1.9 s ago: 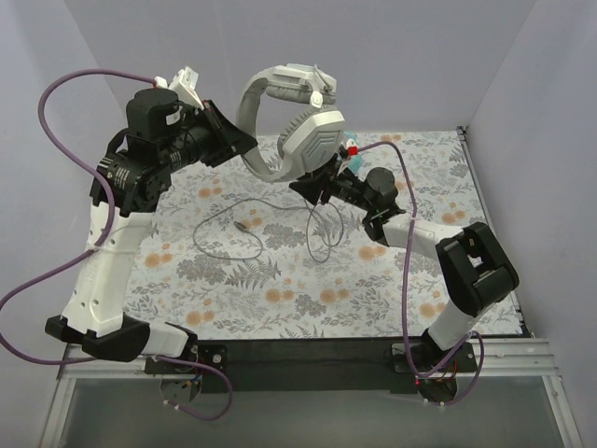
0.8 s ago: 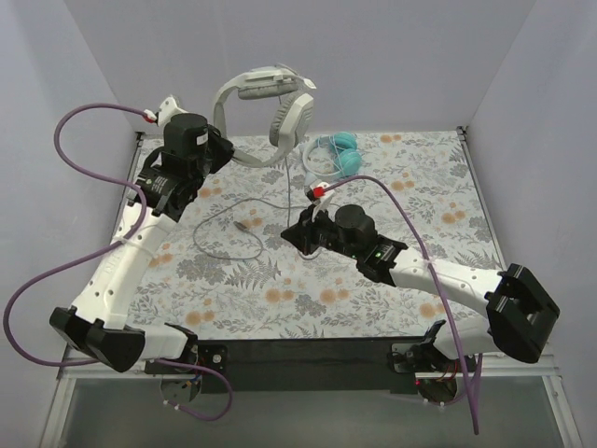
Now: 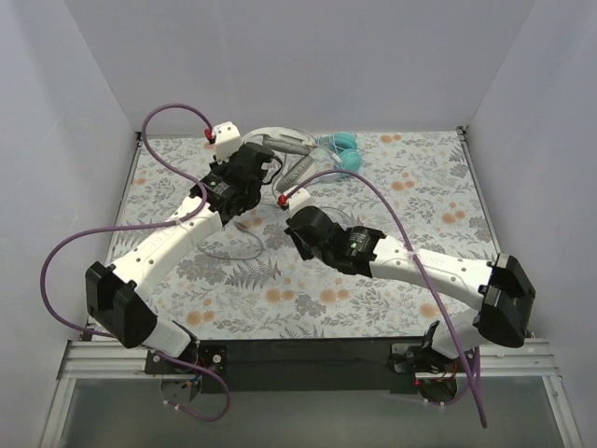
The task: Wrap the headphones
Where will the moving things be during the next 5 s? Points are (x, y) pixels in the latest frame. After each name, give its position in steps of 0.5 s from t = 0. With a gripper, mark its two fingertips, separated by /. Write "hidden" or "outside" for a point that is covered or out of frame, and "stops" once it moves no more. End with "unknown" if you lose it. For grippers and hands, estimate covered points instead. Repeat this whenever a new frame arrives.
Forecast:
white headphones with grey cable: (280, 159) (300, 179) (310, 190) (319, 211) (321, 216) (322, 210) (322, 207) (325, 197) (328, 188) (328, 177) (327, 169)
robot's left gripper: (231, 177)/(235, 175) (247, 187)/(251, 186) (263, 197)/(267, 197) (272, 208)/(276, 208) (267, 208)/(271, 208) (270, 200)/(274, 201) (269, 202)/(273, 202) (271, 192)/(275, 192) (270, 185)/(275, 185) (265, 169)/(270, 169) (267, 169)/(271, 168)
robot's right gripper: (299, 238)/(299, 238) (325, 225)/(325, 225) (339, 218)/(339, 218) (350, 205)/(351, 204) (367, 205)/(369, 204) (357, 248)/(368, 243) (334, 293)/(350, 283) (330, 281)/(346, 272) (323, 277)/(334, 270) (319, 282)/(319, 281) (321, 267)/(335, 259)

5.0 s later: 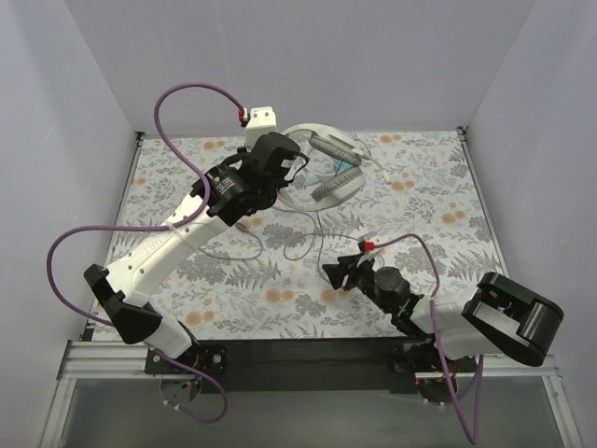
white headphones with grey cable: (326, 168) (326, 163) (320, 164) (314, 166) (311, 172) (325, 195) (342, 218) (325, 186) (306, 164) (303, 143) (315, 146)
robot's left gripper: (267, 169)/(271, 168) (266, 167)/(270, 166) (263, 161)/(268, 160) (253, 145)/(257, 144) (261, 173)/(265, 173) (280, 191)/(284, 191) (293, 201)/(297, 202) (271, 181)/(275, 181) (259, 172)/(263, 171) (255, 158)/(258, 157) (277, 169)/(280, 167)
robot's right gripper: (323, 264)/(337, 257) (308, 245)/(322, 238) (301, 256)/(302, 255) (298, 284)/(298, 284) (341, 261)/(341, 261) (388, 242)/(388, 242) (406, 223)/(406, 223) (401, 233)/(401, 233) (402, 233)/(402, 233) (384, 238)/(384, 238) (349, 220)/(349, 220)

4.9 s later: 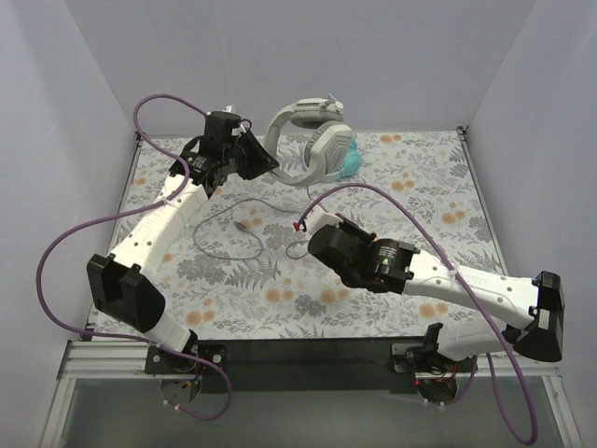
white headphones with grey cable: (312, 141) (336, 175) (336, 192) (334, 205) (335, 208) (339, 216) (345, 222) (347, 227) (350, 233) stops
robot's left gripper: (276, 166)/(279, 164) (292, 191)/(295, 190) (289, 198)/(292, 198) (291, 204)/(295, 204) (291, 205)/(295, 205) (298, 209)/(302, 210) (302, 211)/(305, 212) (307, 214)/(311, 215) stops
robot's right gripper: (353, 226)/(353, 226) (345, 196)/(345, 196) (366, 191)/(366, 191) (373, 190)/(373, 190) (377, 186)/(377, 186) (363, 183)/(363, 183) (358, 181)/(358, 181) (350, 186)/(350, 186) (355, 180)/(356, 178) (356, 183)/(360, 179) (352, 180)/(368, 164)

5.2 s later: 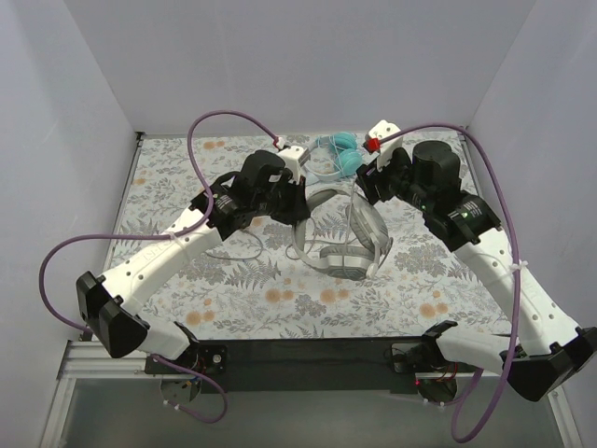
white headphones with grey cable: (348, 233) (345, 224) (347, 217) (353, 203) (354, 186) (354, 169) (354, 159) (351, 154) stops
robot's left gripper: (307, 212)/(310, 213) (301, 210)/(305, 211) (303, 200)/(307, 201) (309, 193)/(313, 193) (307, 181)/(311, 181) (305, 165)/(309, 165) (303, 157)/(307, 157) stops
robot's right gripper: (353, 180)/(370, 164) (363, 188)/(378, 177) (363, 170)/(386, 156) (366, 156)/(388, 144) (368, 173)/(379, 165) (371, 187)/(384, 177) (373, 229)/(384, 215) (366, 212)/(376, 202) (373, 198)/(382, 193) (367, 192)/(374, 189) (367, 189)/(367, 189)

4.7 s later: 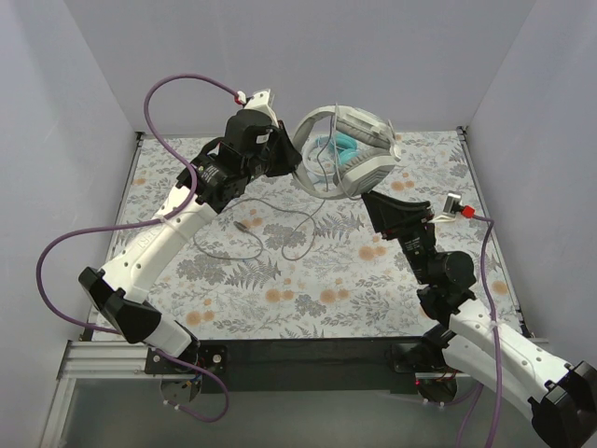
white headphones with grey cable: (349, 151) (350, 150) (350, 156) (349, 158) (345, 160) (339, 161) (336, 158) (336, 155) (337, 154) stops
robot's left gripper: (298, 157)/(302, 157) (300, 155)/(304, 154) (302, 161)/(306, 160) (303, 163)/(307, 163) (301, 170)/(305, 169) (296, 171)/(299, 170) (297, 172)/(300, 171) (294, 168)/(297, 167) stops
robot's right gripper: (365, 192)/(369, 190) (367, 189)/(367, 189) (361, 188)/(361, 188) (353, 183)/(354, 182) (351, 189)/(357, 186) (349, 205)/(356, 198) (333, 198)/(346, 190) (309, 182)/(320, 174) (302, 193)/(309, 190) (295, 186)/(297, 185) (312, 217)/(312, 217)

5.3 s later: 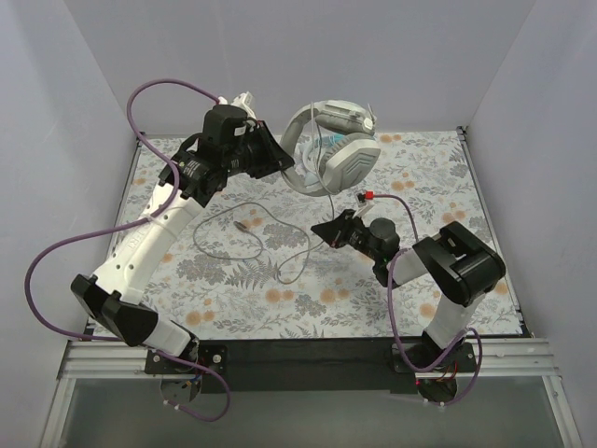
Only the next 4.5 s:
white headphones with grey cable: (334, 148) (309, 132) (299, 141) (289, 155) (291, 173) (295, 185) (297, 193) (300, 196) (303, 200) (304, 202)
robot's left gripper: (290, 162)/(293, 160) (266, 148)/(269, 146) (255, 157)/(258, 155) (241, 168)/(245, 166) (243, 183)/(246, 182) (255, 196)/(259, 195) (258, 202)/(262, 201) (259, 197)/(263, 197) (256, 197)/(260, 197) (261, 197)/(265, 198)
robot's right gripper: (311, 226)/(311, 226) (319, 231)/(319, 231) (318, 248)/(318, 248) (315, 252)/(315, 252) (316, 241)/(316, 241) (324, 225)/(324, 225) (324, 209)/(325, 209) (342, 191)/(344, 190) (351, 184)/(354, 182) (350, 175)/(355, 172)

